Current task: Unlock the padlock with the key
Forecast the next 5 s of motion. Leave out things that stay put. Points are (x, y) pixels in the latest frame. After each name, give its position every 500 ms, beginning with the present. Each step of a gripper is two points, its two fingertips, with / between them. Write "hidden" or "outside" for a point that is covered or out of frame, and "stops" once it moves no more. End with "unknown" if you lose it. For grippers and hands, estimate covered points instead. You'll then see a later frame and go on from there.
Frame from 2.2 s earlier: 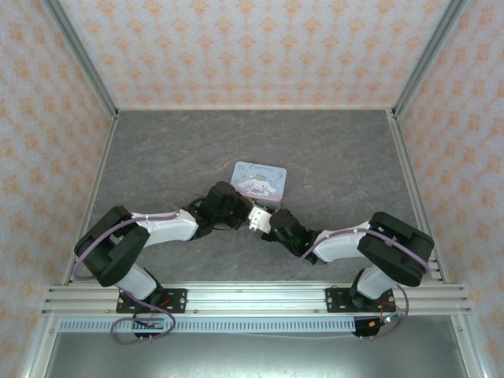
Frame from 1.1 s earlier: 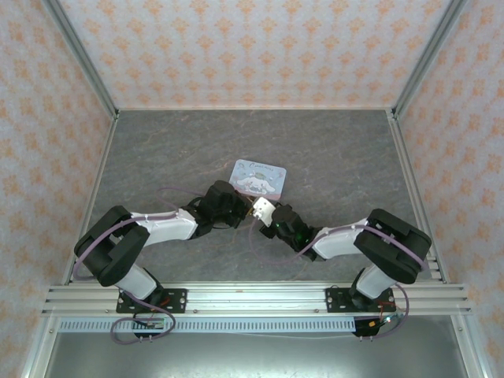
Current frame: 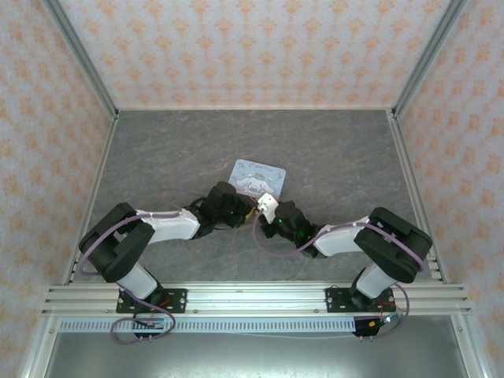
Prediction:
robot's right gripper: (259, 210)/(259, 210) (260, 211)/(260, 210) (258, 212)/(264, 207) (258, 221)/(266, 211) (259, 218)/(266, 207) (255, 216)/(260, 208) (253, 211)/(255, 208) (254, 205)/(255, 205) stops

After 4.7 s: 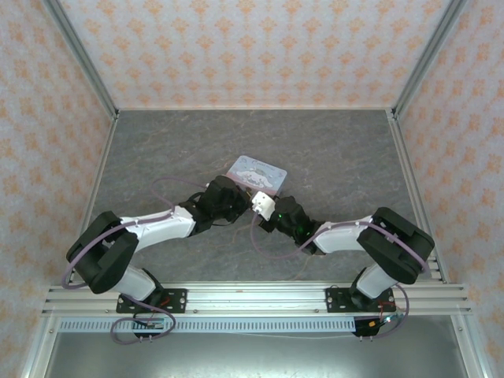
small teal padlock: (249, 196) (250, 197) (252, 201) (256, 204) stops
small silver key: hidden (255, 203) (257, 207) (259, 210) (260, 211) (258, 212) (253, 214) stops
robot's left gripper: (252, 201)/(252, 201) (252, 202)/(252, 202) (253, 207)/(254, 206) (244, 212)/(253, 202) (215, 202)/(229, 187) (214, 180)/(233, 168) (222, 182)/(242, 172) (219, 193)/(237, 183) (222, 202)/(240, 191) stops
robot's right gripper: (256, 204)/(256, 203) (256, 204)/(257, 204) (257, 210)/(258, 209) (260, 212)/(260, 212) (260, 213)/(260, 213) (263, 207)/(272, 208) (258, 201)/(272, 204) (262, 185)/(275, 188) (270, 195)/(281, 197) (257, 197)/(266, 198) (255, 200)/(261, 200)

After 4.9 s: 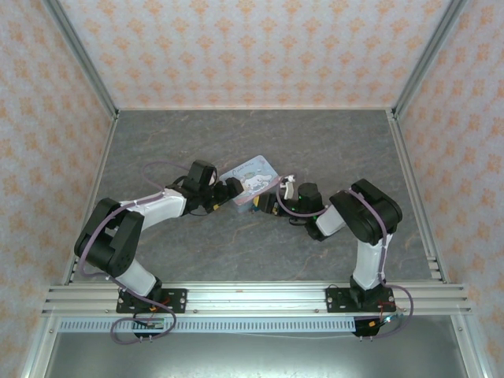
small teal padlock: (254, 206) (257, 208) (259, 207) (261, 206) (270, 202) (281, 222) (284, 238) stops
small silver key: (251, 213) (253, 214) (255, 214) (257, 213) (266, 209) (277, 229) (280, 245) stops
robot's left gripper: (222, 202)/(240, 191) (222, 202)/(240, 191) (222, 202)/(240, 191) (221, 203)/(239, 191) (218, 205)/(237, 193) (194, 187)/(217, 175) (185, 195)/(208, 184) (183, 197)/(206, 186) (161, 184)/(190, 175) (142, 185)/(172, 179) (141, 185)/(171, 180)
robot's right gripper: (255, 200)/(262, 201) (257, 202)/(261, 202) (261, 204)/(261, 204) (264, 203)/(264, 203) (274, 195)/(274, 195) (288, 211)/(288, 211) (288, 238)/(288, 238) (285, 222)/(294, 225) (314, 184)/(339, 188) (352, 184)/(379, 194) (342, 175)/(368, 183)

